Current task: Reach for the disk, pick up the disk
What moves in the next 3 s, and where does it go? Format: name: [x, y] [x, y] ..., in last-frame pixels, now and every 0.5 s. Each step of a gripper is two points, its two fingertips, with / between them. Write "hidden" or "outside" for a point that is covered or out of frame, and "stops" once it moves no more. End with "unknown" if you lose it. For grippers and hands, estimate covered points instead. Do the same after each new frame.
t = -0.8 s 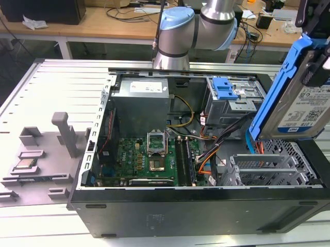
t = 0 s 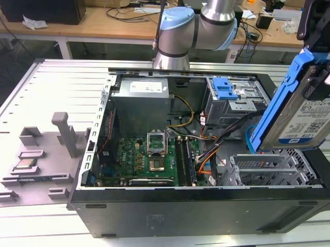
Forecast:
hard disk in blue caddy: [302, 102] [302, 116] [302, 123] [302, 128] [302, 130] [300, 131] [299, 129]
gripper: [301, 81]/[314, 95] [302, 97]/[315, 111] [301, 106]/[314, 122] [301, 109]/[314, 125] [301, 112]/[314, 128] [301, 116]/[314, 132] [298, 114]/[310, 130]

